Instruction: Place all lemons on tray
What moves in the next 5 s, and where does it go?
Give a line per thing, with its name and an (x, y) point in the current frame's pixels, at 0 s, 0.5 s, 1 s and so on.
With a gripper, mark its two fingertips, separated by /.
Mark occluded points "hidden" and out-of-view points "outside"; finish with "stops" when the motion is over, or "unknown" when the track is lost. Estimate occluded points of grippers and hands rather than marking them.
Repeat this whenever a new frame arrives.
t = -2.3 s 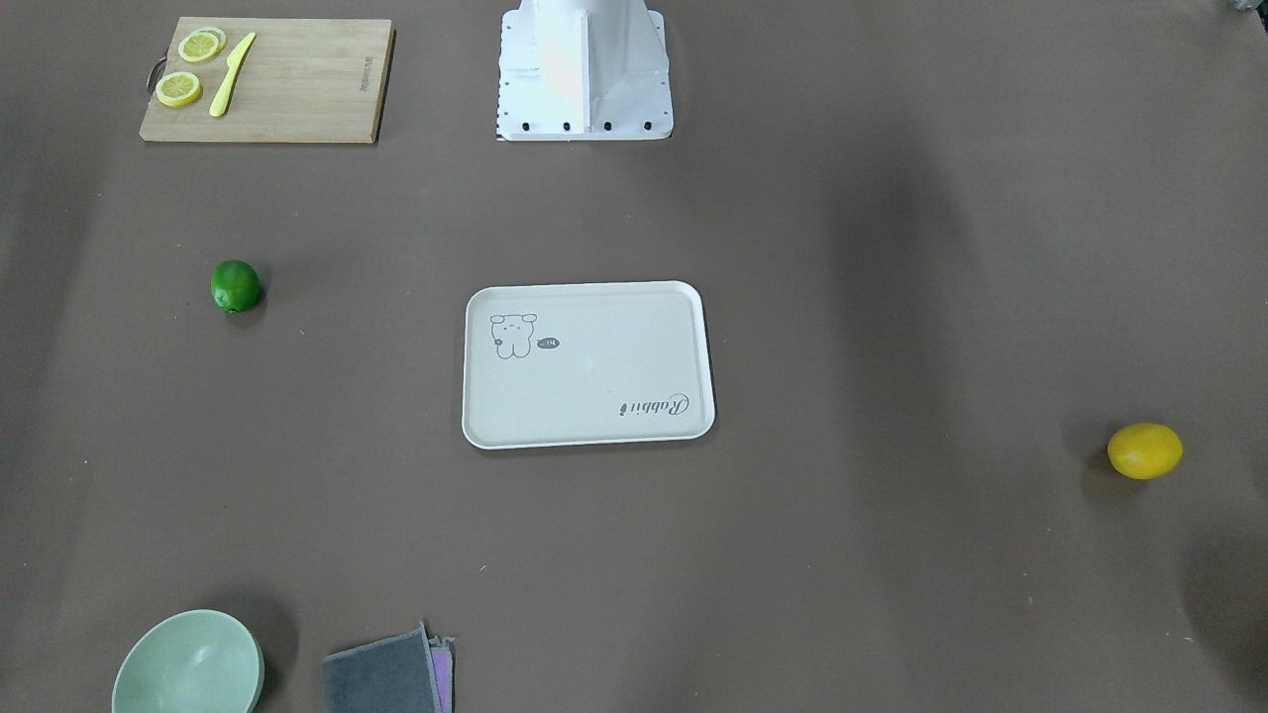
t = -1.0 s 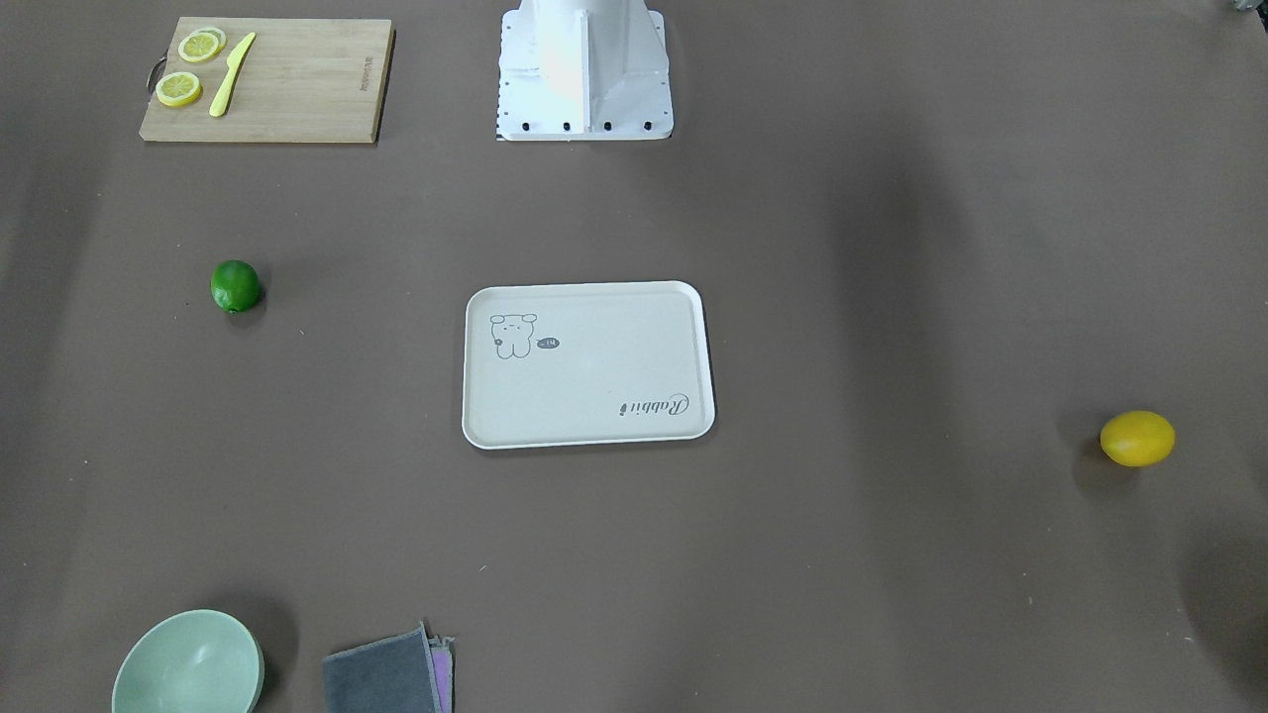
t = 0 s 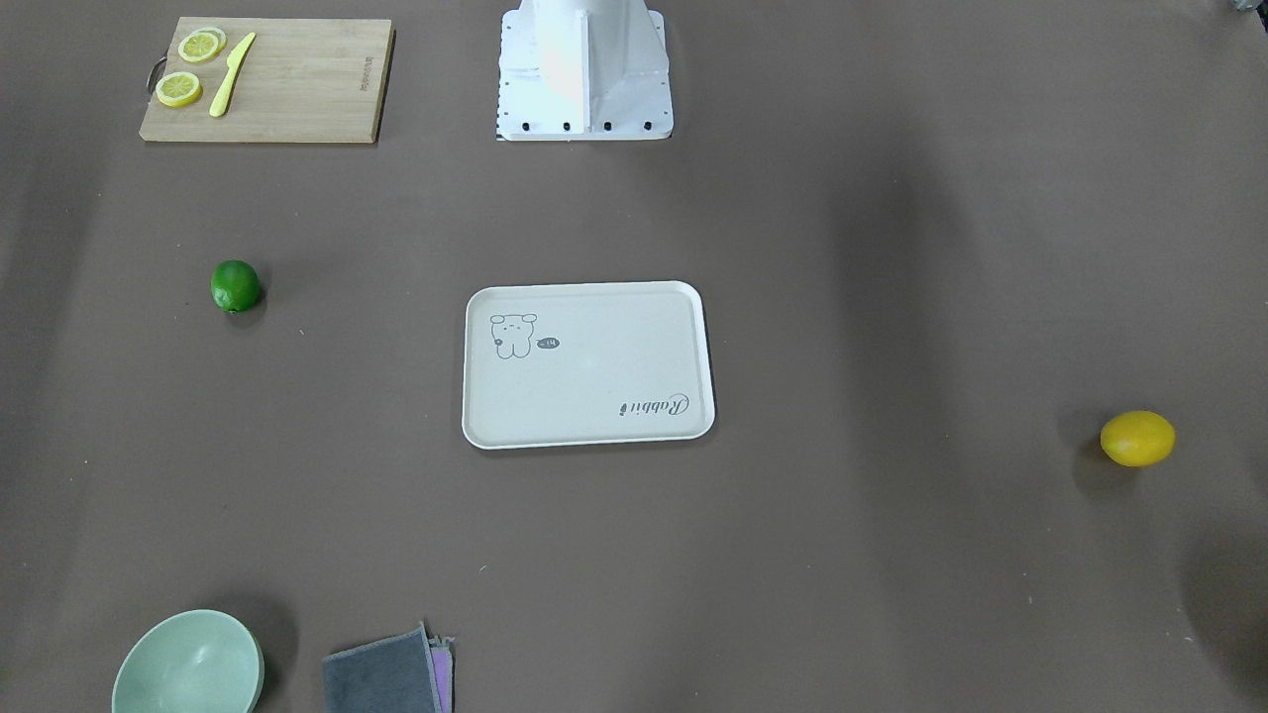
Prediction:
robot's left gripper: outside outside outside outside outside outside outside outside/(1256, 321) outside/(1241, 335) stops
robot's right gripper: outside outside outside outside outside outside outside (145, 321)/(68, 348) (218, 305)/(148, 328) (250, 285)/(184, 301) (260, 283)/(194, 298)

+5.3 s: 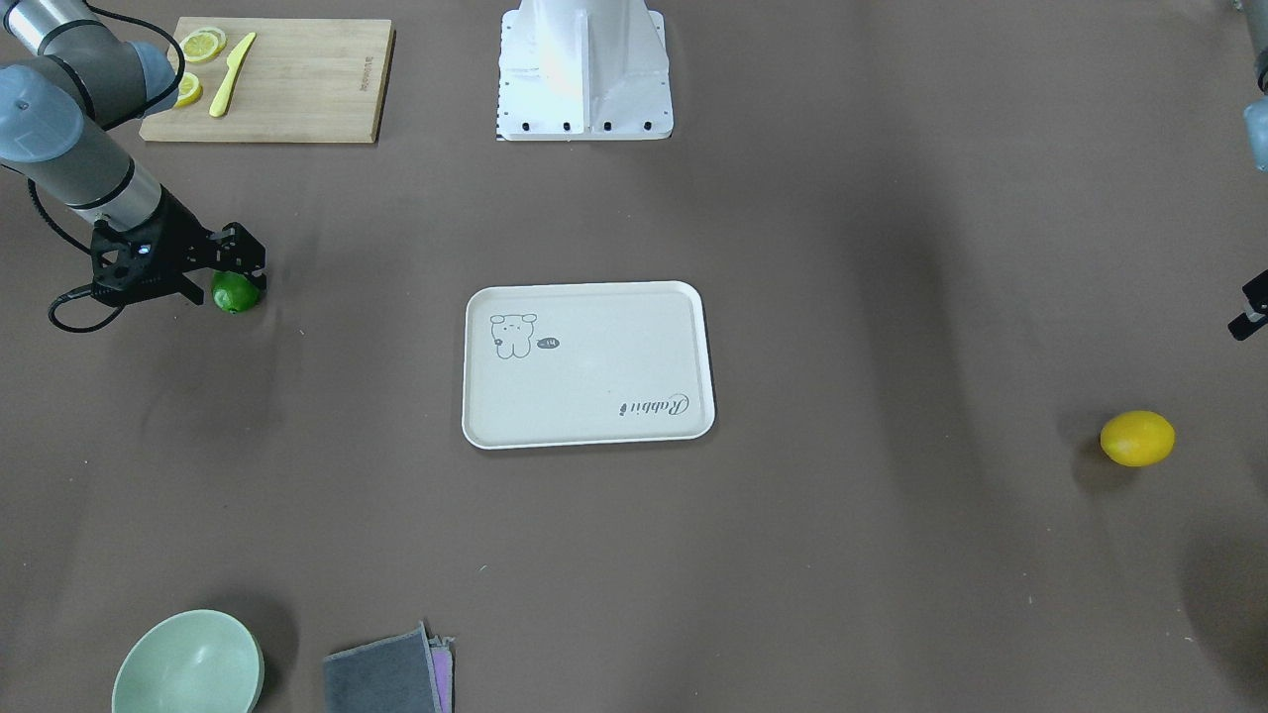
green lime: (238, 287) (257, 286) (277, 284) (308, 283) (369, 284) (430, 285) (478, 282) (502, 280) (516, 279) (521, 285) (527, 302)
robot's left gripper: outside/(1237, 337) (1264, 379)/(1190, 359) (1200, 403)/(1129, 377) (1220, 441)/(1143, 402) (1205, 447)/(1135, 400) (1159, 456)/(1096, 407) (1155, 464)/(1093, 414) (1162, 464)/(1100, 416) (1170, 459)/(1108, 413) (1161, 455)/(1111, 417) (1154, 453)/(1101, 413)
robot's right gripper: (267, 285)/(204, 299) (269, 286)/(233, 296) (285, 282)/(249, 293) (328, 286)/(293, 296) (398, 290)/(361, 298) (455, 293)/(417, 299) (500, 289)/(462, 294) (530, 291)/(492, 295) (543, 287)/(505, 292) (542, 296)/(505, 300) (560, 311)/(523, 314)

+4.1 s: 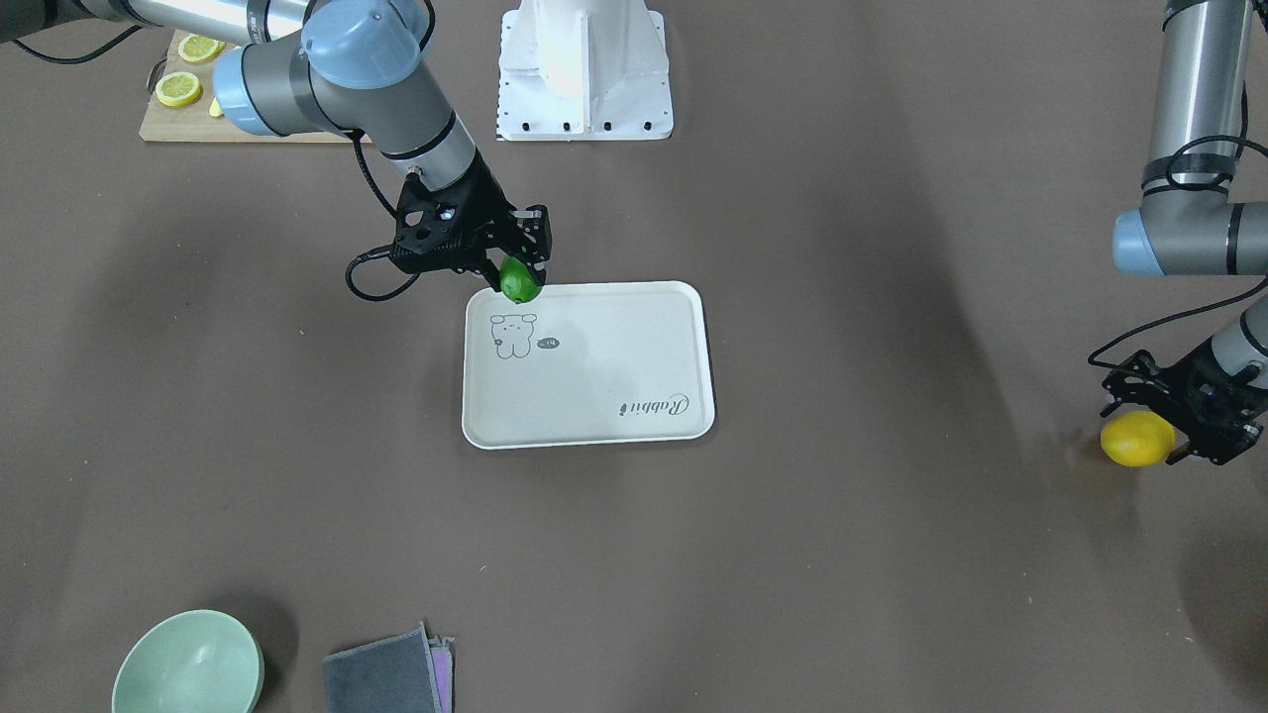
green lime: (519, 279) (521, 287) (529, 306) (528, 330) (521, 353) stops
yellow lemon: (1137, 438) (1134, 438) (1123, 442) (1092, 442) (1027, 434) (879, 398) (731, 363) (683, 350) (664, 349) (662, 356) (665, 361)
robot's left gripper: (1170, 457)/(1109, 412) (1160, 455)/(1110, 418) (1150, 455)/(1096, 415) (1129, 467)/(1070, 427) (1054, 451)/(998, 415) (902, 409)/(848, 385) (759, 363)/(705, 351) (701, 341)/(650, 334) (694, 348)/(635, 341) (733, 347)/(666, 330) (890, 365)/(817, 344)
robot's right gripper: (543, 288)/(505, 293) (543, 298)/(506, 301) (561, 315)/(524, 317) (551, 342)/(514, 343) (547, 367)/(503, 369) (559, 370)/(490, 374) (461, 374)/(389, 382) (345, 385)/(271, 398) (270, 391)/(194, 408) (160, 394)/(83, 405) (14, 360)/outside

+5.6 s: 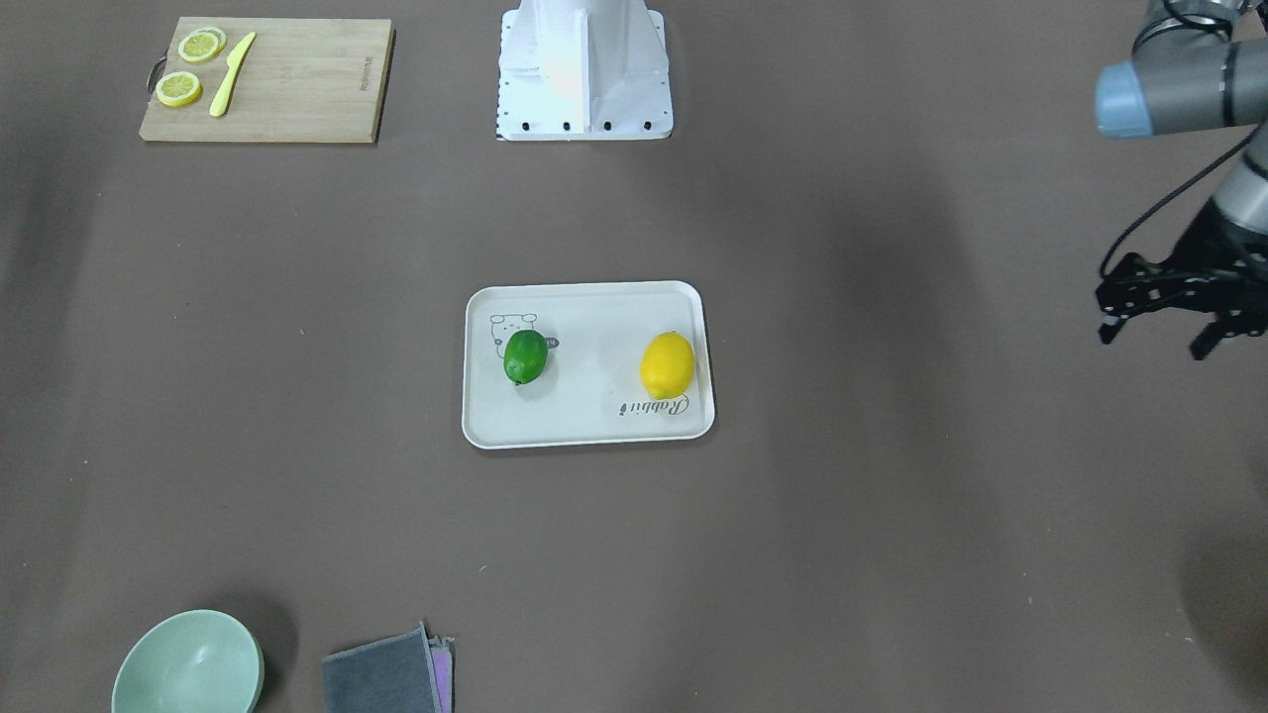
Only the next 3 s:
robot's left gripper: (1190, 357)/(1104, 340) outside outside stops

